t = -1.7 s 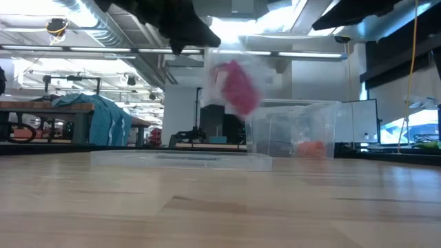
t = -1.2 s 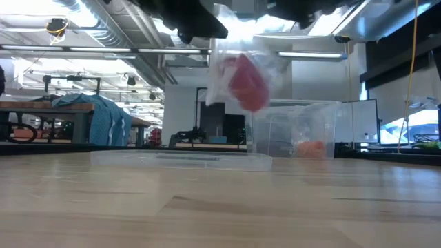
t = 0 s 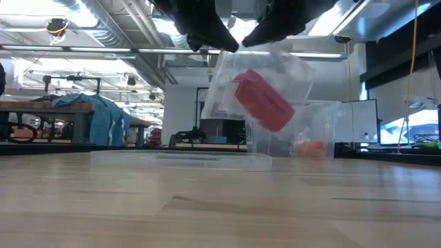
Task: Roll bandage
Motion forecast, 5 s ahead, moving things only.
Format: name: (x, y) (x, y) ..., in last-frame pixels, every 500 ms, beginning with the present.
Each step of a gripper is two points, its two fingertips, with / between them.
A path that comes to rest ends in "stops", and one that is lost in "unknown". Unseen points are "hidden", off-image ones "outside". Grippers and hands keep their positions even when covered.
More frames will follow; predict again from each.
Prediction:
clear bag with pink bandage: (258, 88) (275, 68) (291, 47) (288, 44) (266, 64) (264, 75) (266, 90) (265, 111) (267, 124) (271, 130) (273, 134)
robot's left gripper: (236, 48)/(236, 48) (241, 47)/(243, 38) (224, 34)/(228, 26) (217, 42)/(222, 37) (220, 31)/(225, 25) (217, 39)/(221, 34) stops
robot's right gripper: (243, 43)/(242, 43) (252, 46)/(252, 46) (287, 11)/(287, 11) (286, 19)/(286, 19) (266, 45)/(266, 45) (268, 51)/(268, 51) (268, 61)/(268, 61) (264, 92)/(265, 92) (274, 98)/(278, 97) (275, 70)/(281, 71) (271, 77)/(277, 77)

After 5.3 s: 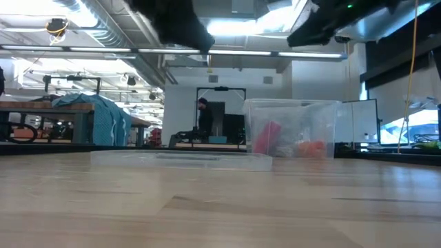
clear lid with black handle: (181, 161) (181, 161) (181, 161) (181, 161) (184, 161) (196, 159) (212, 153) (217, 138) (219, 119) (234, 94) (243, 71)
robot's left gripper: (210, 48)/(214, 43) (164, 92)/(170, 89) (127, 121)/(136, 121) (120, 133)/(130, 129) (110, 154)/(120, 149) (122, 156)/(133, 149) (136, 158)/(146, 149) (158, 139)/(165, 129) (164, 130)/(168, 122) (170, 61)/(171, 51) (167, 31)/(166, 19)
robot's right gripper: (284, 39)/(286, 43) (305, 71)/(301, 78) (302, 116)/(304, 122) (307, 135)/(312, 149) (279, 138)/(288, 155) (270, 148)/(280, 164) (269, 149)/(279, 164) (266, 139)/(271, 156) (270, 123)/(269, 126) (290, 102)/(290, 103) (302, 94)/(300, 93)

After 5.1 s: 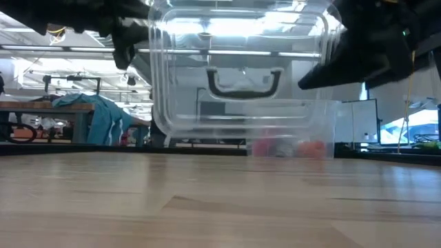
clear lid with black handle: (244, 67) hidden hidden hidden hidden hidden hidden hidden hidden hidden (215, 21)
robot's left gripper: (168, 34)/(168, 22) (182, 59)/(181, 51) outside outside outside outside outside outside outside (226, 3)/(227, 2) (202, 31)/(203, 31)
robot's right gripper: (299, 89)/(298, 88) outside outside outside outside outside outside outside outside (318, 29)/(315, 30) (318, 62)/(325, 60)

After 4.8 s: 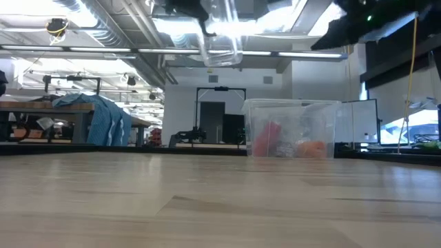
clear bag with pink bandage: (273, 134) (260, 133) (248, 132) (244, 132) (244, 131) (239, 132) (232, 133) (230, 133) (232, 134) (231, 134) (229, 134)
clear lid with black handle: (218, 17) (211, 27) (204, 36) (191, 42) (191, 63) (192, 57) (192, 45) (202, 45) (219, 53) (230, 66) (240, 80)
clear plastic bin: (291, 128) (278, 126) (264, 124) (260, 123) (261, 123) (256, 122) (250, 121) stops
clear bag with orange bandage: (310, 146) (301, 145) (291, 145) (288, 145) (289, 145) (284, 145) (277, 145) stops
robot's left gripper: (207, 20)/(208, 20) (200, 39)/(200, 38) (197, 44)/(198, 43) (186, 47)/(187, 47) (171, 69)/(171, 68) (189, 74)/(189, 74) (177, 57)/(177, 56) (189, 47)/(189, 46) (211, 51)/(212, 50) (235, 65)/(236, 64) (244, 93)/(245, 93)
robot's right gripper: (311, 45)/(316, 44) (326, 81)/(335, 81) (306, 109)/(312, 110) (295, 102)/(301, 102) (297, 102)/(303, 101) (294, 106)/(299, 108) (295, 89)/(300, 90) (299, 115)/(302, 115) (289, 117)/(292, 120) (287, 115)/(290, 118) (287, 114)/(289, 117)

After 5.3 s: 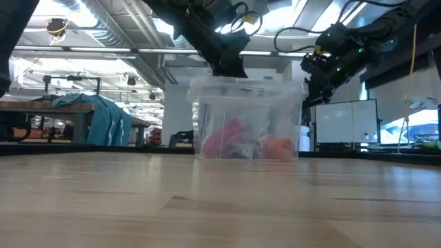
clear lid with black handle: (247, 88) (247, 88) (247, 89) (243, 88) (239, 91) stops
clear plastic bin: (247, 121) (247, 121) (247, 121) (244, 121) (240, 122) stops
robot's left gripper: (248, 92)/(249, 92) (251, 97)/(254, 96) (240, 65)/(243, 64) (199, 96)/(203, 97) (201, 95)/(205, 98) (207, 42)/(210, 40) (172, 15)/(172, 15) (150, 25)/(150, 25) (144, 34)/(143, 34) (131, 54)/(131, 54) (120, 53)/(120, 53)
robot's right gripper: (289, 105)/(292, 108) (293, 102)/(296, 104) (273, 71)/(276, 75) (269, 97)/(273, 98) (269, 95)/(274, 95) (273, 45)/(276, 50) (305, 39)/(305, 40) (330, 36)/(329, 36) (330, 53)/(330, 54) (329, 74)/(329, 75) (333, 78)/(332, 79)

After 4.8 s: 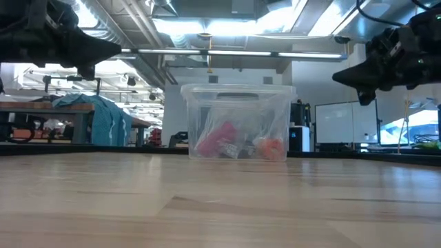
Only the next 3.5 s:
robot's left gripper: (123, 53)/(122, 52) (119, 60)/(119, 60) stops
robot's right gripper: (333, 73)/(333, 74) (331, 80)/(331, 81) (332, 78)/(331, 79) (341, 64)/(340, 65) (338, 71)/(337, 72) stops

